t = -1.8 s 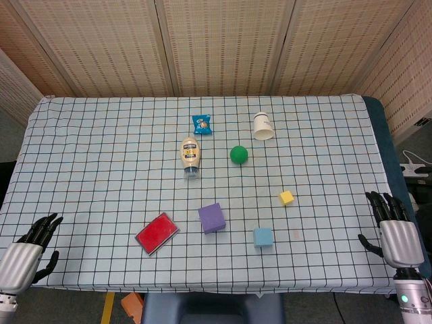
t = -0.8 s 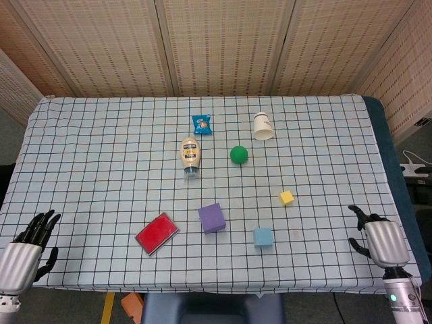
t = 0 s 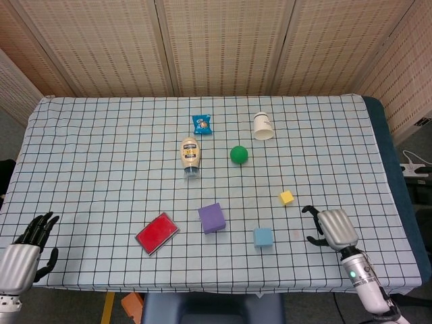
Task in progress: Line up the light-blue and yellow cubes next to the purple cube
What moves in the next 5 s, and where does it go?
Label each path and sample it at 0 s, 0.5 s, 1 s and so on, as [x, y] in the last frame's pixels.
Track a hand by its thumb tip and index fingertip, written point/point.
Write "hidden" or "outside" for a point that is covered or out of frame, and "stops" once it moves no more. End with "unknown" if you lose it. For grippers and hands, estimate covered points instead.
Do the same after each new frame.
light-blue cube: [263, 238] [263, 238] [263, 238] [263, 238] [263, 238] [262, 237] [262, 234] [260, 221] [252, 211] [243, 211] [237, 213]
left robot hand: [55, 248]/[59, 216] [59, 248]/[63, 217] [62, 249]/[68, 218] [64, 250]/[71, 220] [65, 250]/[72, 220] stops
right robot hand: [307, 238]/[302, 211] [294, 244]/[288, 216] [283, 249]/[276, 220] [276, 247]/[271, 218] [273, 248]/[268, 221] [269, 247]/[266, 224] [267, 244]/[268, 224] [265, 231]/[266, 212] [257, 220]/[259, 202] [248, 220]/[250, 202] [242, 222]/[243, 204]

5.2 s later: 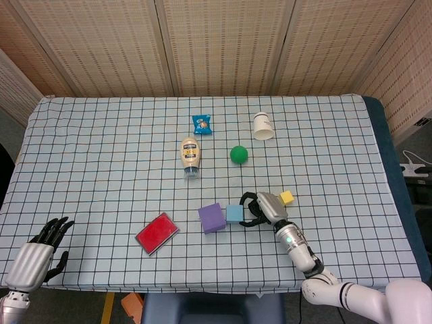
right robot hand: [240, 223]/[241, 205] [238, 223]/[240, 206] [240, 224]/[240, 204] [243, 224]/[239, 196] [250, 217]/[246, 201] [251, 212]/[246, 211] [248, 213]/[241, 213] [244, 213]/[238, 215] [243, 215]/[237, 211] [265, 209]/[261, 195] [287, 202]/[281, 178]

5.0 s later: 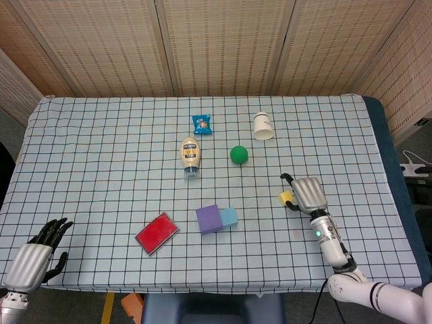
yellow cube: [286, 198] [286, 198] [286, 198] [286, 199] [286, 200] [285, 201] [282, 202] [261, 209] [253, 209] [248, 211] [243, 213]
right robot hand: [287, 202]/[281, 178] [293, 205]/[289, 184] [292, 205]/[289, 188] [291, 205]/[289, 192] [289, 206]/[287, 192] [286, 207]/[284, 191] [283, 208]/[283, 195] [261, 214]/[261, 201] [254, 215]/[254, 202] [249, 217]/[249, 204] [244, 219]/[244, 205]

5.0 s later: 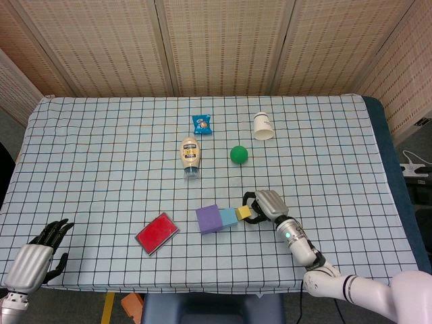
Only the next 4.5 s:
right robot hand: [244, 219]/[244, 205] [243, 220]/[243, 206] [244, 221]/[239, 200] [255, 212]/[250, 199] [254, 209]/[252, 209] [252, 212]/[249, 212] [250, 214]/[247, 213] [248, 214]/[246, 213] [246, 215]/[244, 215] [256, 216]/[252, 213]

